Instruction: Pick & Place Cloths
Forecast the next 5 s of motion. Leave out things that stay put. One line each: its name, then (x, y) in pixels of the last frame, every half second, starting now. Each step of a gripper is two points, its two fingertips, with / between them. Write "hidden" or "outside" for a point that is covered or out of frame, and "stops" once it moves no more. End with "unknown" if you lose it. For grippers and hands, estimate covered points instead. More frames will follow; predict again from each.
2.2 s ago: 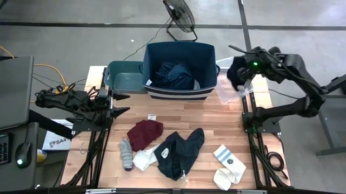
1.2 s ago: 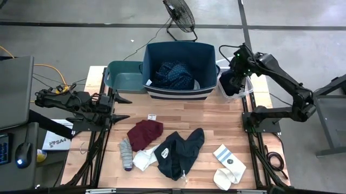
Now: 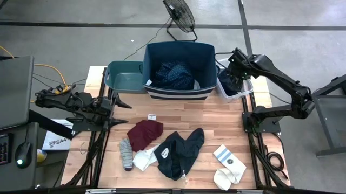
dark teal underwear with white label: (179, 154) (179, 154) (179, 154) (179, 154) (179, 154) (184, 148) (197, 135) (209, 122) (218, 107) (224, 93) (226, 88)
plain white sock: (149, 157) (149, 157) (149, 157) (149, 157) (149, 157) (151, 156) (157, 153) (163, 149) stops
robot's left gripper: (132, 109)/(128, 122) (125, 107)/(121, 120) stops
robot's right gripper: (234, 82)/(238, 75) (232, 101)/(236, 95) (210, 123)/(211, 115) (192, 147)/(192, 139) (183, 155)/(182, 146) (183, 153)/(183, 146) (184, 148)/(184, 148) (206, 128)/(206, 128) (227, 104)/(227, 104) (235, 87)/(235, 87) (250, 65)/(250, 65)

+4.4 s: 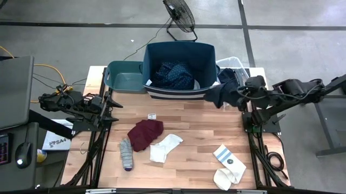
dark teal underwear with white label: (223, 94) (226, 89) (228, 84) (230, 80) stops
robot's right gripper: (234, 90)/(234, 90) (248, 67)/(248, 67) (251, 67)/(251, 67) (239, 71)/(239, 71) (228, 72)/(228, 72) (229, 74)/(229, 74) (227, 73)/(233, 73) (227, 79)/(235, 78) (229, 101)/(236, 99) (229, 126)/(236, 122) (223, 156)/(233, 157)

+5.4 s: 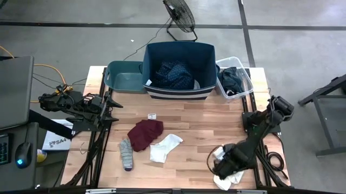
white sock with blue stripes: (229, 167) (229, 167) (228, 167) (226, 169) (221, 167) (202, 155) (183, 144) (175, 135) (169, 127) (165, 120) (163, 116)
robot's left gripper: (123, 108)/(119, 120) (123, 108)/(119, 120) (123, 108)/(119, 120) (123, 108)/(119, 120) (123, 108)/(119, 120) (123, 108)/(119, 120) (123, 108)/(119, 120) (123, 107)/(119, 120) (123, 104)/(118, 117) (136, 106)/(131, 118) (143, 103)/(141, 115)
robot's right gripper: (230, 169)/(239, 169) (231, 174)/(235, 166) (228, 172)/(229, 164) (227, 176)/(230, 168) (224, 172)/(224, 171) (203, 156)/(203, 156) (185, 144)/(186, 144) (173, 128)/(173, 128) (172, 125)/(172, 125) (170, 123)/(170, 123) (168, 117)/(168, 117)

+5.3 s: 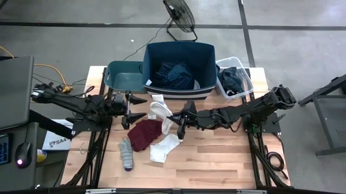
white sock with blue stripes: (162, 113) (162, 112) (162, 112) (164, 113) (163, 116) (159, 113) (153, 101) (128, 86) (126, 83) (121, 77) (125, 75)
robot's left gripper: (148, 102)/(147, 114) (157, 101)/(159, 115) (167, 104)/(169, 118) (168, 112)/(168, 113) (166, 112)/(166, 112) (158, 105)/(158, 105) (139, 87)/(139, 87) (119, 71)/(119, 71) (112, 66)/(112, 66) (111, 58)/(111, 58) (118, 45)/(118, 45)
robot's right gripper: (167, 116)/(167, 116) (167, 114)/(167, 114) (166, 117)/(166, 117) (167, 118)/(167, 118) (166, 118)/(167, 117) (165, 122)/(168, 115) (168, 119)/(170, 112) (169, 119)/(171, 112) (168, 115)/(172, 109) stops

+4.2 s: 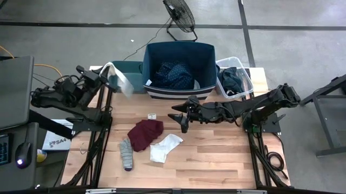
white sock with blue stripes: (118, 78) (122, 76) (126, 75) (130, 73) (130, 76) (129, 79) stops
robot's left gripper: (110, 64)/(110, 64) (116, 54)/(116, 54) (122, 45)/(122, 45) (126, 58)/(126, 58) (126, 69)/(126, 69) (122, 68)/(127, 69) (125, 71)/(132, 75) (127, 82)/(130, 85) (131, 94)/(133, 97) (132, 114)/(133, 118) (134, 124)/(133, 129)
robot's right gripper: (168, 115)/(171, 108) (168, 115)/(172, 108) (168, 115)/(172, 108) (169, 115)/(172, 108) (169, 115)/(173, 109) (169, 117)/(172, 110) (169, 117)/(172, 110) (169, 118)/(172, 111) (170, 119)/(174, 112) stops

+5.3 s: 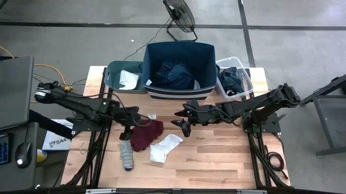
maroon cloth: (144, 134) (146, 132) (148, 131) (151, 129) (158, 119) (165, 111) (168, 109) (168, 109) (166, 111) (166, 114) (174, 114)
robot's left gripper: (141, 126)/(139, 133) (145, 127)/(141, 136) (145, 129)/(144, 133) (145, 130)/(145, 130) (157, 116)/(157, 116) (161, 109)/(161, 109) (163, 108)/(163, 108) (167, 110)/(167, 110) (171, 112)/(171, 112) (171, 110)/(171, 113) (161, 96)/(162, 111)
robot's right gripper: (171, 121)/(174, 115) (171, 121)/(174, 115) (172, 121)/(175, 115) (176, 128)/(179, 121) (173, 125)/(175, 117) (167, 117)/(170, 107) (163, 117)/(166, 108) (164, 116)/(168, 107) (163, 116)/(166, 108) (165, 115)/(165, 114) (173, 114)/(174, 113)

